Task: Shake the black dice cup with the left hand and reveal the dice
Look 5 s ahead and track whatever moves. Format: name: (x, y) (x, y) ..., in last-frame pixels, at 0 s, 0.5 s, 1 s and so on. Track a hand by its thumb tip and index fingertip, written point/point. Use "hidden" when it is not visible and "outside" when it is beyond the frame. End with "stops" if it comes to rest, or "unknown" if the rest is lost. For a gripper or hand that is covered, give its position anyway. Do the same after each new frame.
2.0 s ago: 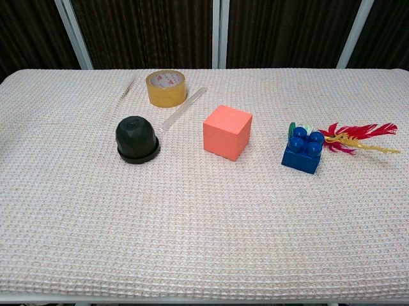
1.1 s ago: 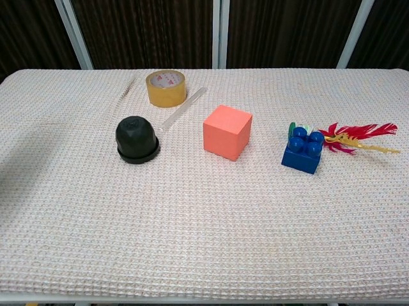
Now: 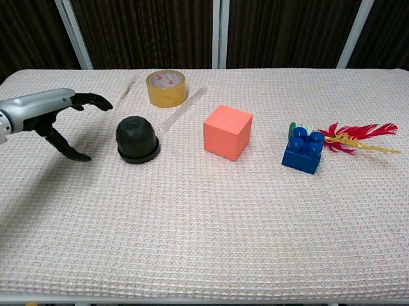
black dice cup cover: (135, 137) (135, 137) (135, 137) (135, 137) (135, 137) (135, 137) (135, 137) (134, 131) (130, 115) (125, 106) (115, 78)
black dice cup base tray: (139, 148) (139, 148) (139, 148) (139, 148) (139, 148) (139, 148) (139, 148) (136, 142) (134, 128) (129, 119) (119, 91)
left robot hand: (90, 159)/(112, 108) (111, 160)/(132, 110) (123, 164)/(145, 115) (127, 164)/(149, 117) (131, 164)/(153, 118) (132, 166)/(153, 120) (134, 164)/(154, 118) (131, 157)/(150, 115) (129, 143)/(142, 101) (124, 135)/(137, 92) (114, 110)/(127, 61)

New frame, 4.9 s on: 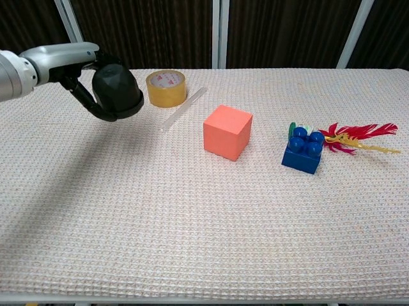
black dice cup cover: (116, 88) (107, 36) (112, 22) (97, 72) (144, 84) (159, 89) (120, 73) (180, 94) (126, 83) (130, 100) (135, 128)
black dice cup base tray: (121, 101) (112, 52) (118, 39) (102, 86) (147, 99) (161, 105) (123, 88) (181, 109) (129, 98) (133, 113) (137, 140)
left robot hand: (116, 119)/(128, 72) (106, 72)/(120, 18) (113, 59)/(126, 5) (95, 103)/(110, 56) (138, 115)/(157, 67) (151, 122)/(171, 70) (116, 103)/(131, 55) (172, 128)/(194, 72) (122, 114)/(138, 65) (128, 130)/(142, 82) (131, 156)/(147, 111)

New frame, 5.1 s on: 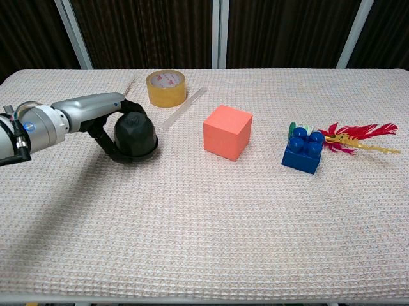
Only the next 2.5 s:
black dice cup cover: (135, 134) (136, 144) (136, 144) (137, 141) (129, 119) (122, 110)
black dice cup base tray: (137, 145) (139, 155) stops
left robot hand: (131, 161)/(146, 117) (130, 165)/(150, 128) (130, 160)/(150, 125) (131, 153)/(149, 120) (124, 130)/(140, 98) (108, 110)/(126, 67)

